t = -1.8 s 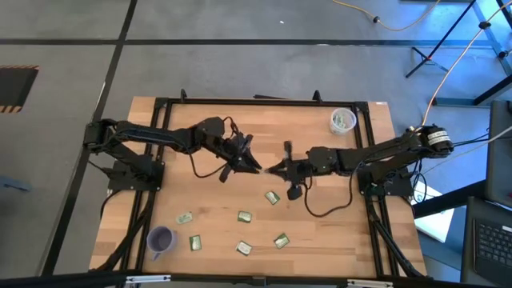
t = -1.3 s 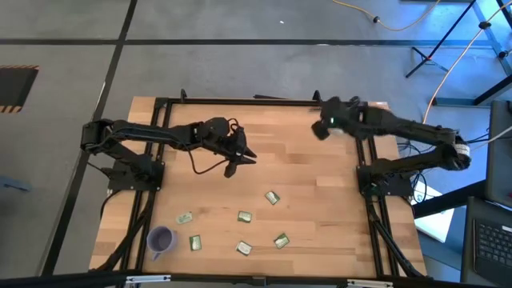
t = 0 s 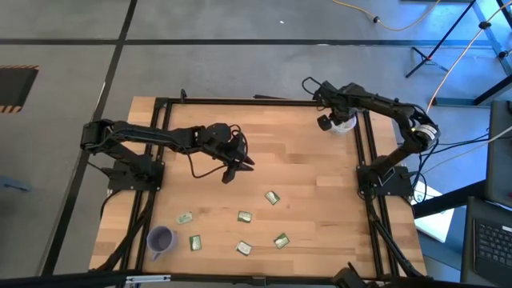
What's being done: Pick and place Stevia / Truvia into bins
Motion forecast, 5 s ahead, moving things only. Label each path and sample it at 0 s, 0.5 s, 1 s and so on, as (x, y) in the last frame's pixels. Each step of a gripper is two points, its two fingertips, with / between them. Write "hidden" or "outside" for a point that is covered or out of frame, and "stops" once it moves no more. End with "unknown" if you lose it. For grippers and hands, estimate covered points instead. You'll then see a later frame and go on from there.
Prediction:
green sweetener packet: (273, 197) (273, 197) (273, 197) (273, 196) (272, 195) (272, 185) (279, 161) (282, 155) (284, 153) stops
robot's left gripper: (255, 165)/(254, 169) (262, 176)/(261, 180) (274, 187)/(272, 193) (274, 189)/(273, 195) (272, 192)/(272, 193) (276, 173)/(276, 173) (279, 150)/(279, 150) (282, 150)/(282, 150) stops
robot's right gripper: (340, 121)/(343, 120) (333, 117)/(339, 114) (321, 127)/(325, 123) (321, 128)/(325, 124) (321, 128)/(325, 124) (309, 140)/(312, 135) (292, 160)/(293, 154) (290, 159)/(291, 152) (288, 163)/(291, 149) (286, 159)/(289, 149) (287, 156)/(288, 151)

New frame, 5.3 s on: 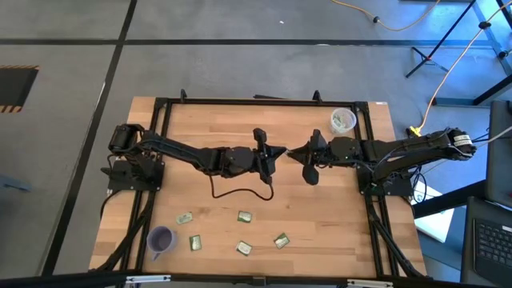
green sweetener packet: (245, 217) (245, 217) (245, 217) (245, 217) (245, 217) (245, 217) (245, 217) (245, 217) (245, 217) (246, 217) (254, 199)
robot's left gripper: (286, 148)/(286, 148) (284, 149)/(285, 151) (265, 150)/(266, 157) (258, 162)/(259, 168) (253, 165)/(254, 170) (252, 165)/(253, 171) (252, 192)/(251, 198) (247, 209)/(246, 213) (245, 212)/(244, 215) (242, 214)/(242, 214) (255, 204)/(255, 204)
robot's right gripper: (287, 154)/(288, 153) (287, 154)/(288, 154) (309, 129)/(310, 129) (345, 118)/(345, 118) (340, 123)/(340, 123) (343, 120)/(347, 118) (336, 111)/(342, 108) (310, 136)/(314, 130) (308, 143)/(312, 136) (308, 143)/(312, 136) (305, 150)/(309, 143)

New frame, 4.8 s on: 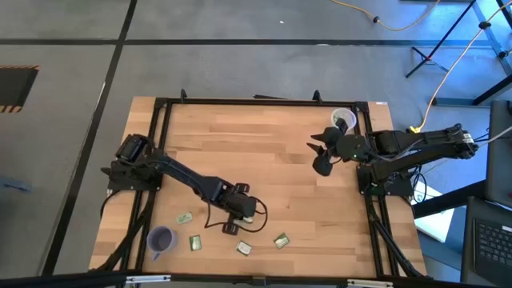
green sweetener packet: (246, 218) (266, 170) (270, 162) (272, 162) (279, 157) (291, 144) hidden hidden hidden hidden hidden
robot's left gripper: (247, 215)/(247, 215) (263, 169)/(263, 169) (266, 160)/(266, 160) (270, 160)/(270, 160) (272, 161)/(272, 161) (268, 163)/(270, 170) (261, 178)/(261, 183) (260, 179)/(260, 184) (260, 179)/(260, 184) (260, 179)/(260, 184) (249, 182)/(249, 187)
robot's right gripper: (308, 144)/(311, 138) (290, 163)/(292, 155) (278, 167)/(280, 159) (274, 168)/(276, 160) (275, 164)/(275, 163) (291, 146)/(291, 146) (334, 114)/(334, 114) (337, 118)/(337, 117) (337, 120)/(337, 120) (339, 119)/(343, 117) (327, 123)/(332, 119)

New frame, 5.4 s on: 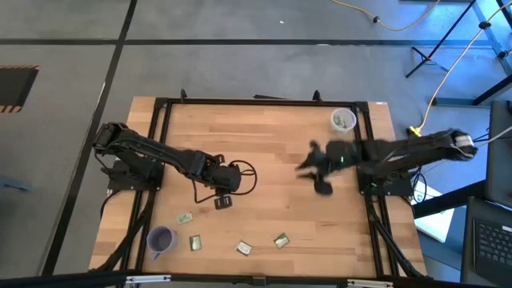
green sweetener packet: (282, 241) (282, 241) (282, 241) (279, 238) (290, 202) (298, 172) hidden hidden hidden hidden hidden
robot's left gripper: (230, 183)/(231, 188) (225, 183)/(226, 187) (225, 183)/(226, 187) (225, 183)/(226, 187) (225, 183)/(226, 187) (223, 188)/(224, 193) (223, 188)/(224, 192) (223, 188)/(224, 192) (223, 188)/(224, 192) (216, 192)/(217, 197) (197, 203)/(199, 207)
robot's right gripper: (297, 175)/(296, 168) (287, 224)/(284, 217) (283, 239)/(280, 232) (283, 236)/(282, 233) (285, 234)/(285, 233) (311, 156)/(311, 156) (343, 122)/(343, 122) (347, 118)/(347, 118) (342, 118)/(343, 118) (341, 115)/(344, 113) (303, 129)/(306, 126)

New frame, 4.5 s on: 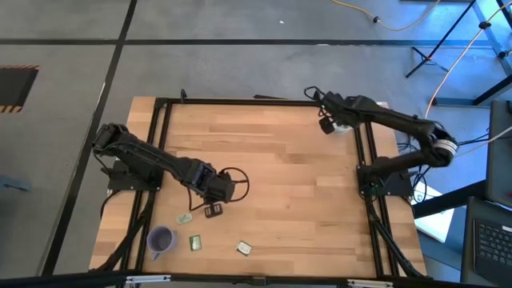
green sweetener packet: (184, 218) hidden hidden hidden hidden hidden hidden (270, 223) (274, 215) (278, 208) (278, 209)
robot's left gripper: (216, 192)/(217, 197) (197, 203)/(199, 207) (191, 213)/(193, 217) (189, 215)/(191, 219) (190, 217)/(190, 217) (230, 228)/(230, 228) (267, 224)/(267, 224) (269, 225)/(269, 226) (274, 217)/(274, 217) (277, 211)/(277, 212) (277, 211)/(277, 212)
robot's right gripper: (341, 115)/(344, 113) (303, 129)/(306, 126) (297, 140)/(299, 137) (297, 140)/(299, 137) (297, 140)/(299, 137) (294, 152)/(295, 148) (290, 197)/(288, 193) (282, 210)/(280, 206) (283, 214)/(277, 202) (283, 214)/(278, 203) (282, 210)/(279, 206)

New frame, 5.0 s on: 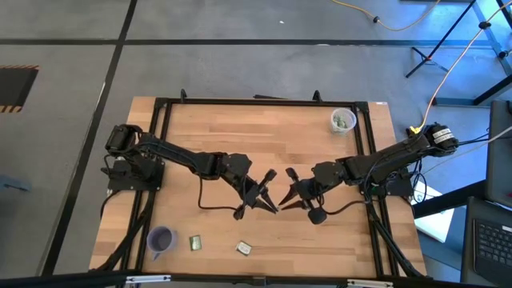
green sweetener packet: (278, 209) (279, 209) (297, 165) hidden hidden hidden hidden hidden hidden hidden hidden
robot's left gripper: (277, 211)/(277, 212) (280, 208)/(277, 212) (256, 190)/(254, 196) (239, 200)/(238, 205) (237, 204)/(236, 210) (227, 212)/(226, 218) (204, 231)/(205, 236) (197, 237)/(198, 241) (196, 238)/(196, 239) (198, 237)/(198, 237) (226, 217)/(226, 217)
robot's right gripper: (282, 210)/(279, 206) (281, 208)/(281, 208) (291, 171)/(291, 171) (334, 124)/(334, 124) (345, 122)/(345, 122) (343, 125)/(345, 124) (341, 126)/(346, 123) (342, 126)/(347, 124) (342, 126)/(347, 123) (339, 120)/(344, 117) (330, 121)/(335, 118)

